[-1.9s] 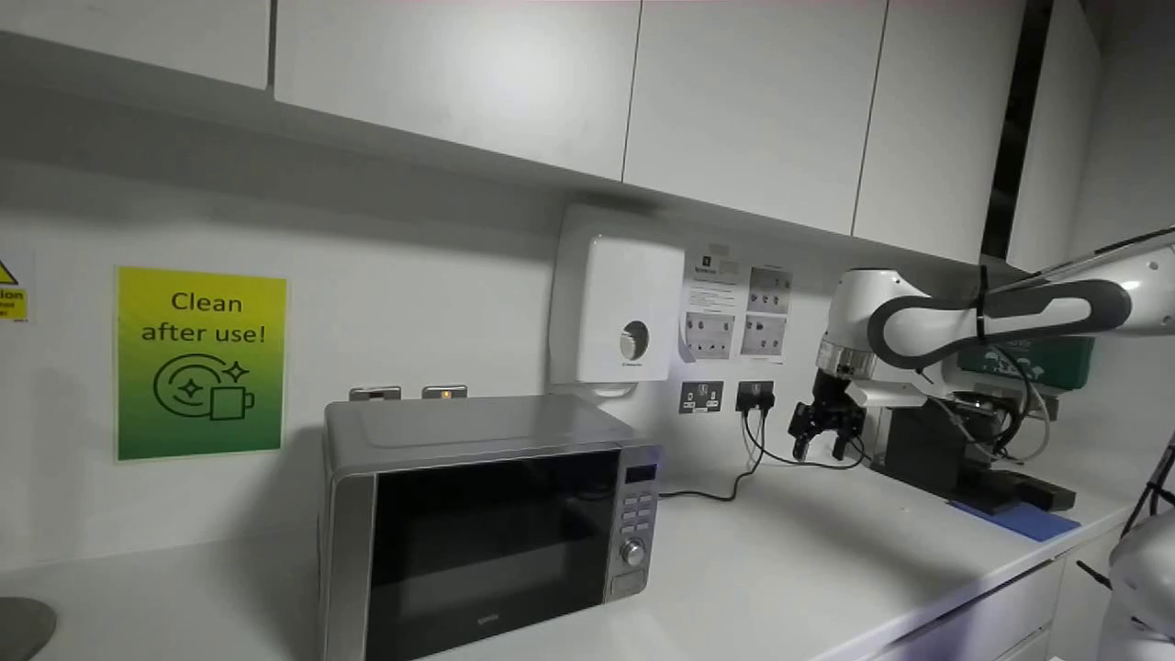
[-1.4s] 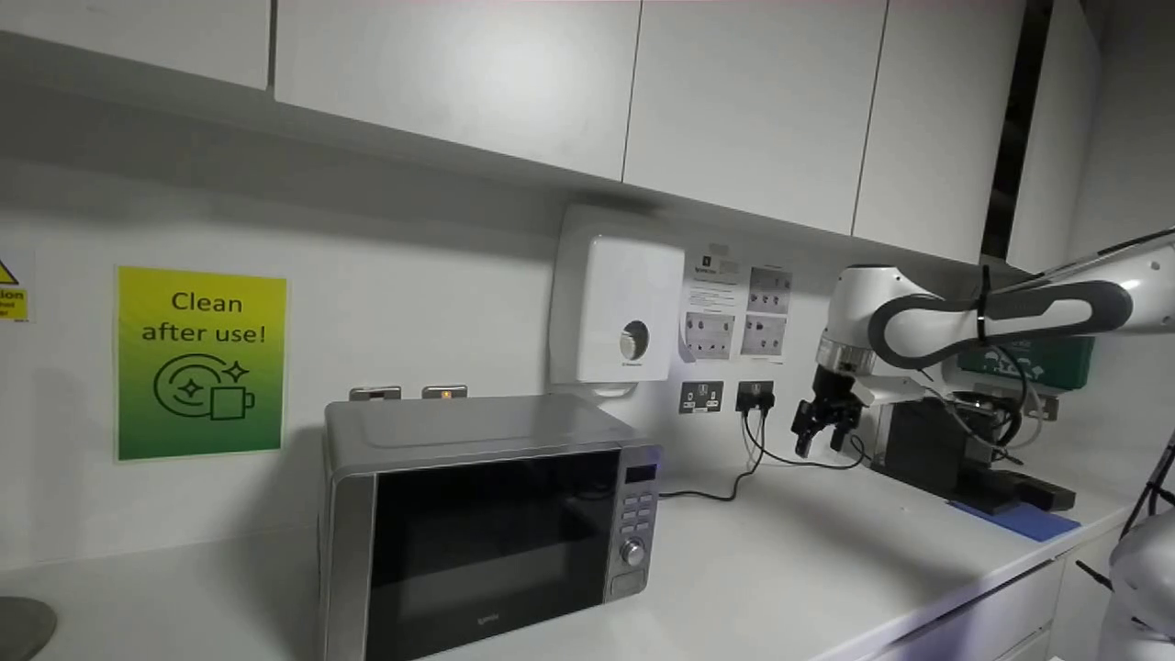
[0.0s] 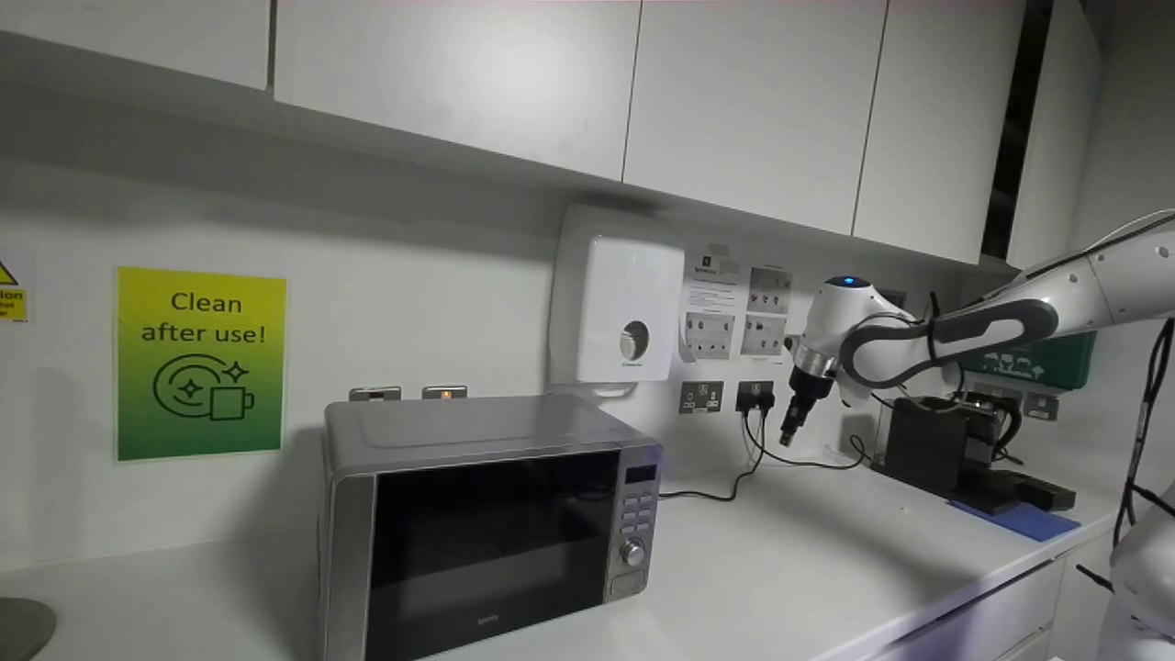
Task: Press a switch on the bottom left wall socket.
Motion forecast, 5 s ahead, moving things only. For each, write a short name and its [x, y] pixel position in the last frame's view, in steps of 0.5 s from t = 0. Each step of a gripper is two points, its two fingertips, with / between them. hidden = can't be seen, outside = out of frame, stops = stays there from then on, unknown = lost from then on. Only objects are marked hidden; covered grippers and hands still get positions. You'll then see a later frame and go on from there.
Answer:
gripper: [796, 423]/[783, 443] [780, 403]/[771, 427] [769, 391]/[763, 418] [763, 382]/[760, 412] [754, 381]/[754, 412] [753, 381]/[754, 412] [744, 380]/[747, 411] [743, 388]/[744, 401] [730, 402]/[730, 403] [720, 399]/[720, 399] [713, 394]/[713, 394]

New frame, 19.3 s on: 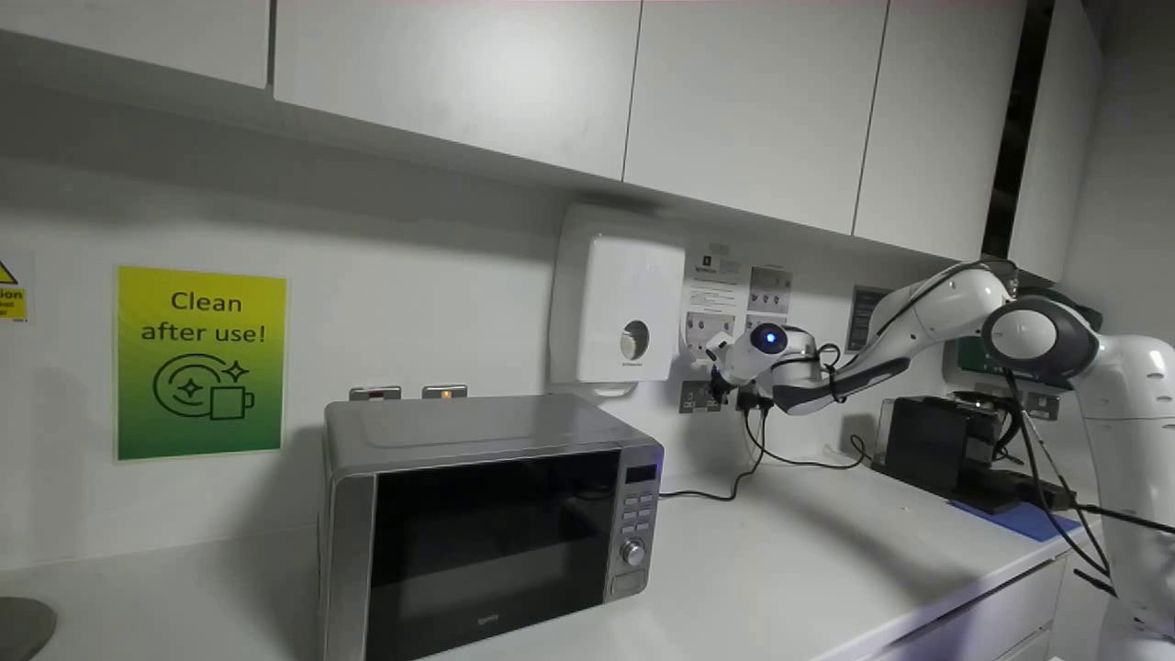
gripper: [708, 390]/[708, 390] [707, 393]/[707, 393] [706, 393]/[706, 393] [706, 394]/[706, 394] [706, 397]/[706, 397] [707, 398]/[707, 399] [712, 403]/[712, 403] [723, 390]/[723, 390] [738, 382]/[738, 382] [757, 391]/[757, 391] [778, 397]/[778, 397]

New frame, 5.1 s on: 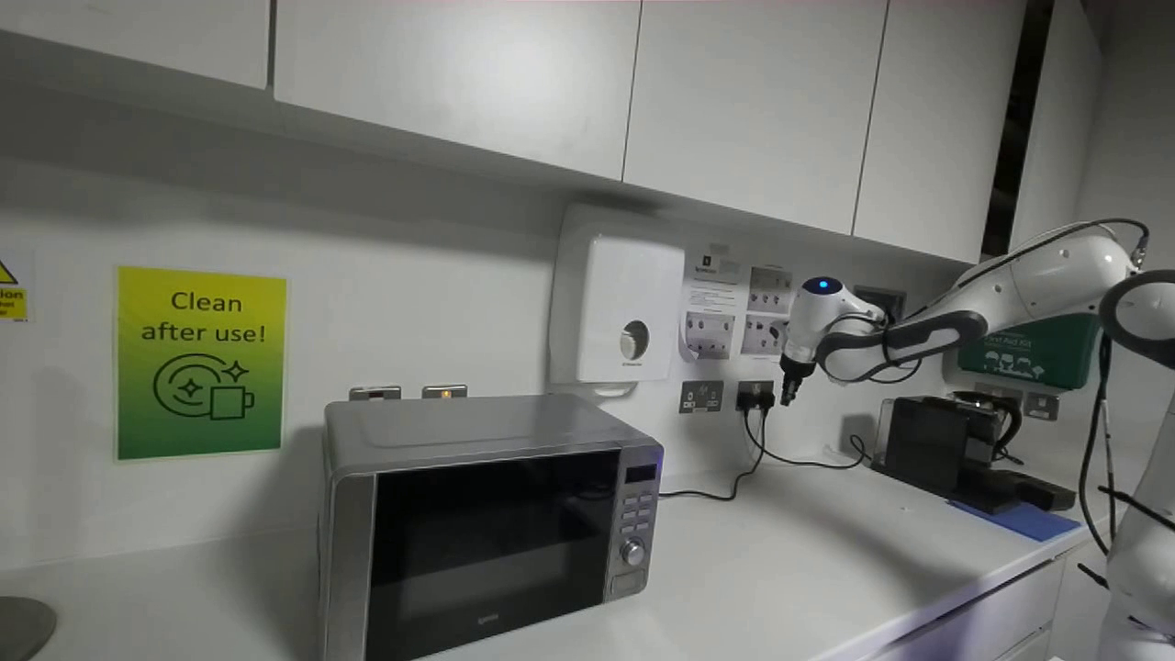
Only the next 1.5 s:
gripper: [784, 403]/[784, 403] [812, 430]/[812, 430] stops

